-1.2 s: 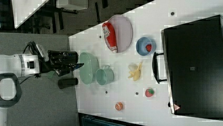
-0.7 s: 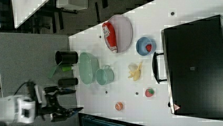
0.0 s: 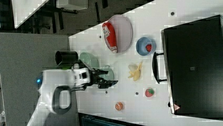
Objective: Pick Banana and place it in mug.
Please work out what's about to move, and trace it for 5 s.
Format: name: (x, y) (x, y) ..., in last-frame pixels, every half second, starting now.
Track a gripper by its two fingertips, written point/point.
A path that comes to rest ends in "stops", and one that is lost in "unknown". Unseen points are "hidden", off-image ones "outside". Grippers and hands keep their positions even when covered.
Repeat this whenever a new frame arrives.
peeled yellow toy banana: (135, 72) (135, 72) (134, 72) (130, 70) (125, 69) (94, 72) (66, 74) (81, 76) (95, 77) (102, 78) (102, 78)
black two-finger robot gripper: (118, 81)/(108, 72) (131, 78)/(121, 71) (142, 79)/(131, 74) (136, 77)/(128, 74) (131, 75)/(125, 74) (100, 80)/(95, 78) (73, 84)/(68, 81) (84, 83)/(78, 78) (95, 83)/(88, 76) (95, 83)/(87, 74) (84, 85)/(78, 74)

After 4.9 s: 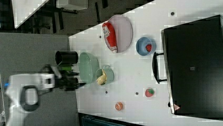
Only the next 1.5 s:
black two-finger robot gripper: (86, 84)/(79, 74) (79, 88)/(73, 73) (80, 91)/(73, 74) (82, 92)/(75, 74)

